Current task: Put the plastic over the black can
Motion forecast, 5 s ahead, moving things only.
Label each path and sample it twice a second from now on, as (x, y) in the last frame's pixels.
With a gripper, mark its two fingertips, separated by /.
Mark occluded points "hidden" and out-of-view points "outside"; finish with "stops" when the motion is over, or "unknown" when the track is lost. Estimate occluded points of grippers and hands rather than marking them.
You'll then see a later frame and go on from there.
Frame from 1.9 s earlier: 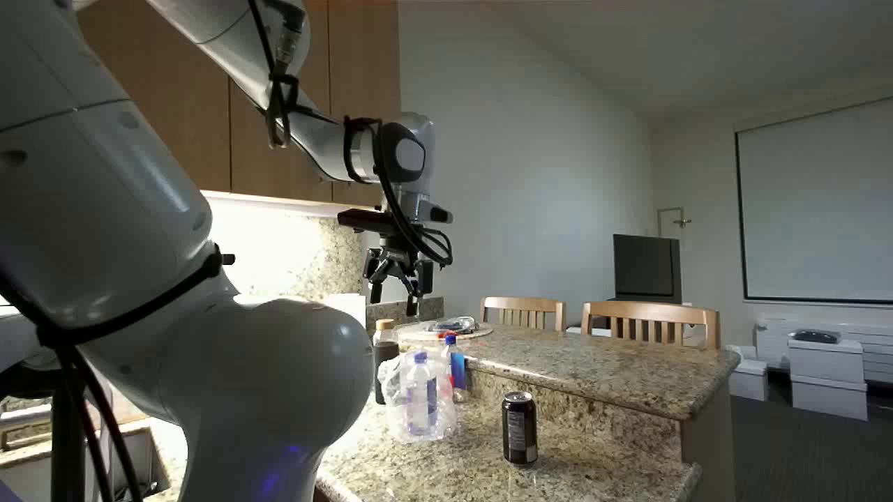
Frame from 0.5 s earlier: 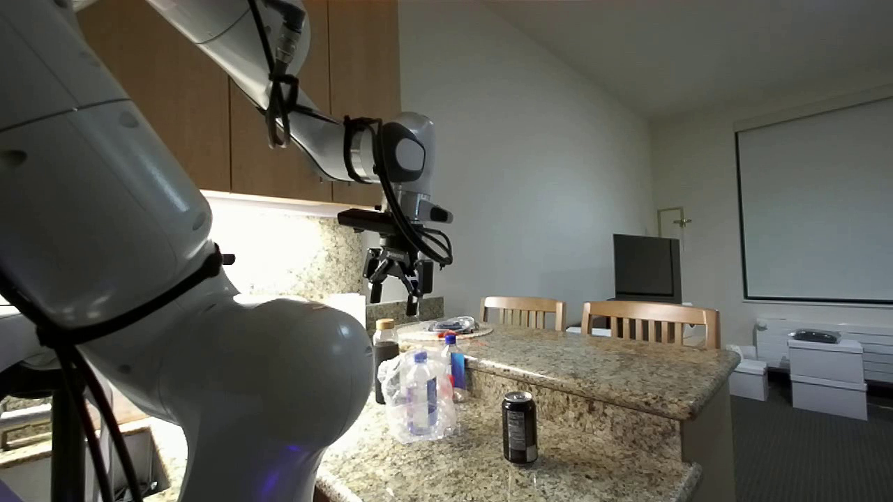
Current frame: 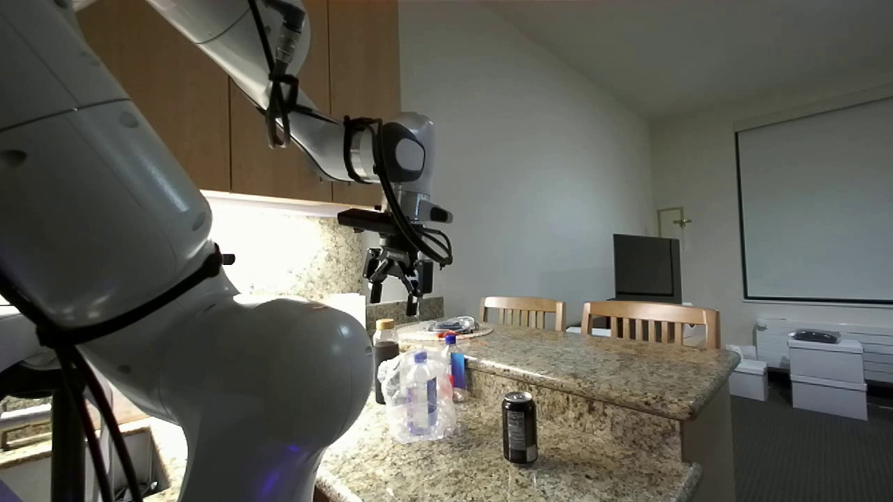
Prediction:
gripper: (410, 315)/(377, 304) (414, 319)/(381, 312) (400, 328)/(366, 324) (390, 348)/(355, 346) (396, 367)/(361, 369) (394, 374)/(373, 378) (388, 380)/(384, 381) (388, 370)/(384, 370) (399, 335)/(395, 335) (390, 329)/(382, 329) (391, 350)/(366, 350)

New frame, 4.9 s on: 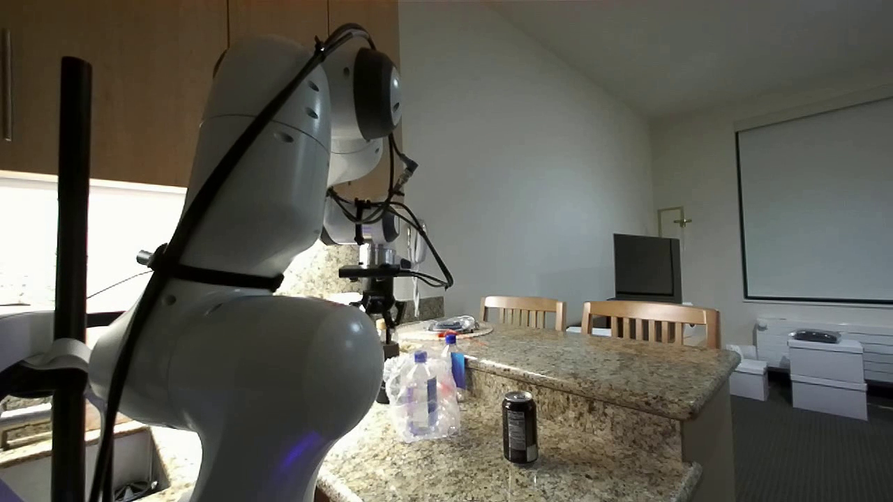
clear plastic wrap: (421, 396) (421, 396) (418, 397) (417, 397) (417, 396) (415, 380) (418, 362) (422, 343) (427, 325) (435, 313) (448, 301)
gripper: (388, 344)/(368, 344) (396, 363)/(361, 365) (389, 379)/(366, 380) (380, 382)/(375, 382) (380, 380)/(375, 381) (382, 358)/(377, 358) (384, 342)/(380, 343) (391, 310)/(387, 310) (419, 288)/(415, 288) (435, 278)/(431, 278) (446, 266)/(443, 267)

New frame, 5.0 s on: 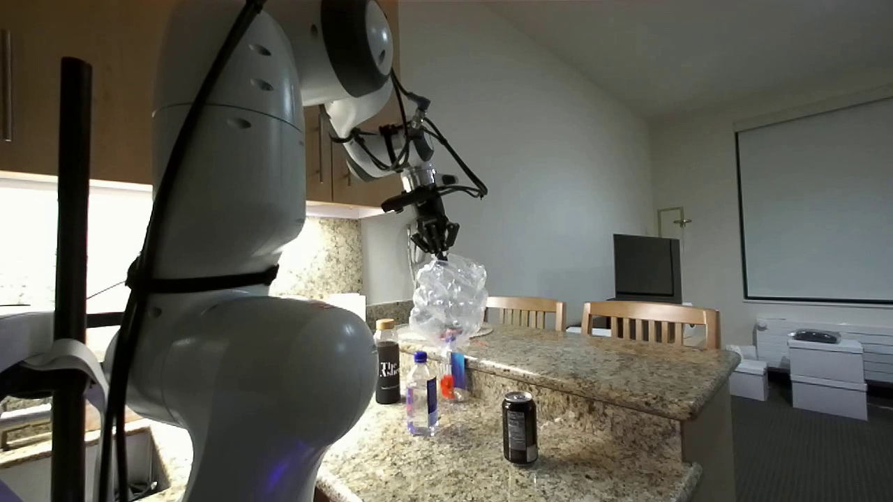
clear plastic wrap: (448, 301) (463, 302) (477, 302) (481, 302) (469, 336) (479, 396) (490, 396) stops
gripper: (446, 266)/(443, 267) (464, 266)/(461, 267) (480, 260)/(477, 261) (473, 261)/(470, 262) (467, 261)/(465, 262) (479, 262)/(477, 264) (493, 263)/(490, 264) (490, 276)/(482, 278) (492, 293)/(468, 297) (479, 315)/(445, 314) (481, 315)/(446, 314)

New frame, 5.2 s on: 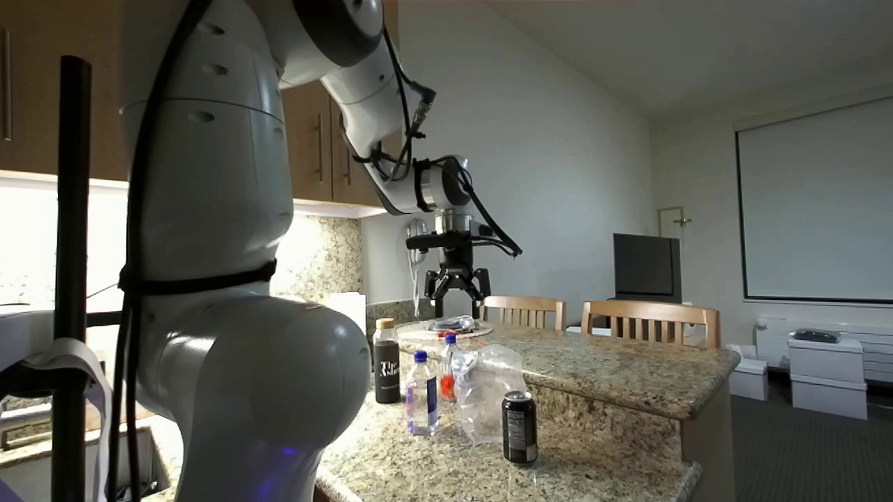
gripper: (475, 319)/(441, 318) (463, 338)/(429, 337) (467, 367)/(432, 370) (465, 362)/(431, 368) (472, 338)/(440, 346) (480, 338)/(448, 345) (477, 351)/(445, 351) (470, 364)/(448, 363) (460, 369)/(455, 369) (455, 371)/(452, 370) (458, 349)/(454, 348)

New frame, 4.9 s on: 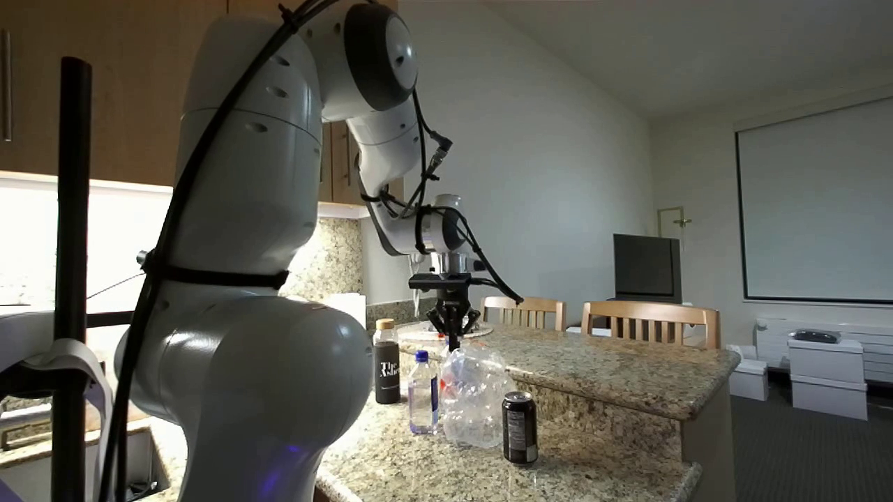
clear plastic wrap: (476, 397) (476, 399) (476, 399) (475, 399) (474, 399) (473, 399) (472, 399) (469, 400) (471, 382) (479, 353) (485, 321)
gripper: (457, 352)/(453, 351) (461, 340)/(458, 340) (463, 347)/(443, 344) (475, 352)/(439, 344) (464, 360)/(429, 351) (446, 370)/(429, 365) (436, 377)/(433, 376) (436, 371)/(432, 369) (443, 350)/(440, 348) (450, 323)/(447, 321) (455, 292)/(452, 290)

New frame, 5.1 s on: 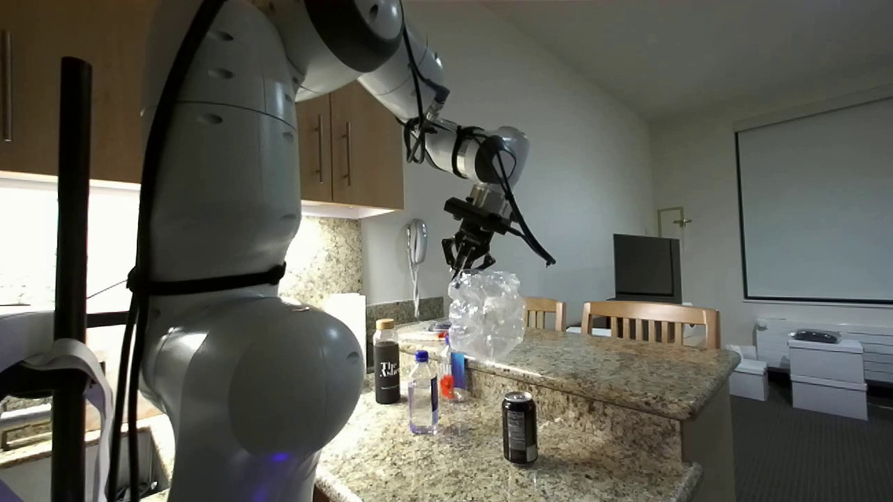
clear plastic wrap: (486, 317) (495, 322) (504, 327) (512, 333) (511, 350) (511, 361) (511, 378) (508, 418) stops
gripper: (456, 288)/(453, 287) (471, 274)/(467, 273) (474, 277)/(470, 276) (473, 302)/(470, 300) (474, 320)/(471, 319) (471, 329)/(468, 327) (469, 345)/(466, 343) (471, 362)/(465, 357) (483, 363)/(460, 346) (492, 332)/(457, 317) (477, 314)/(440, 303)

